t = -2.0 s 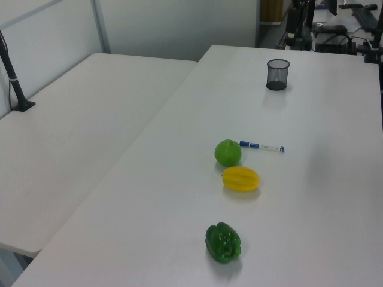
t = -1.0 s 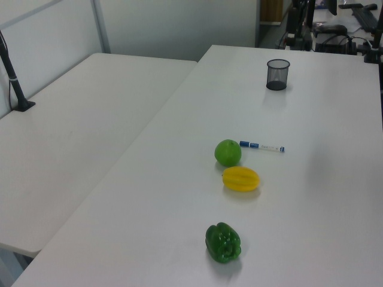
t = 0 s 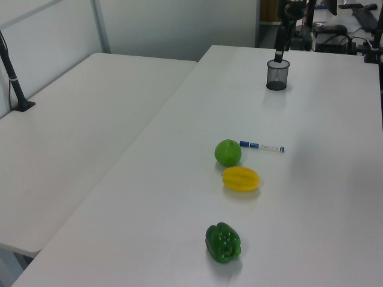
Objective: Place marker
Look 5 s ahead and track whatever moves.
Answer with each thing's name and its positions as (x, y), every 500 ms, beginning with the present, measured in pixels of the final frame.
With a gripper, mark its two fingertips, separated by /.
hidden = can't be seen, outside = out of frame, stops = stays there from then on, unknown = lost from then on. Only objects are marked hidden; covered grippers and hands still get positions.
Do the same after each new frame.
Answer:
blue and white marker: (262, 146) (262, 146) (262, 146) (262, 146) (262, 146) (262, 146) (262, 146) (263, 145) (263, 144) (262, 139) (261, 110)
gripper: (284, 55)/(278, 65) (274, 75)/(268, 87) (261, 98)/(256, 110) (256, 117)/(252, 130) (256, 133)/(254, 144) (254, 141)/(252, 150) (253, 146)/(253, 149) (253, 146)/(253, 149) (255, 147)/(255, 151) (255, 146)/(255, 149) (253, 115)/(252, 117)

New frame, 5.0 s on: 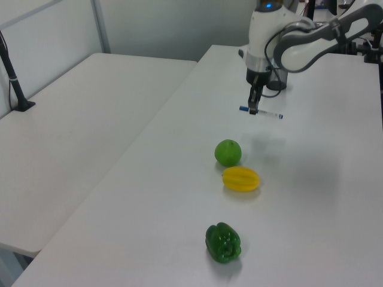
blue and white marker: (261, 112) (260, 78) (262, 53) (267, 38) (273, 37) (277, 40) (278, 48) (277, 56) (276, 58) (275, 72) (275, 72)
gripper: (253, 117)/(252, 120) (253, 79)/(251, 81) (256, 53)/(254, 55) (260, 38)/(259, 39) (268, 36)/(267, 37) (272, 39)/(270, 40) (272, 46)/(271, 47) (272, 53)/(270, 54) (271, 53)/(269, 55) (274, 51)/(268, 56) (273, 43)/(266, 51)

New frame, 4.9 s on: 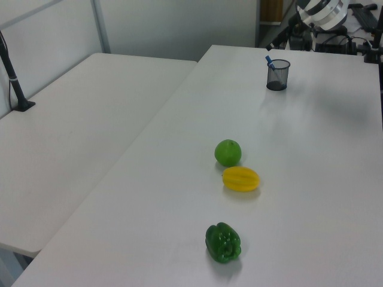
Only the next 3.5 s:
gripper: (274, 45)/(266, 53) (274, 38)/(270, 46) (286, 30)/(275, 30) (296, 26)/(281, 25) (309, 14)/(293, 19) (302, 20)/(290, 28) (292, 23)/(287, 32) (291, 27)/(287, 36)

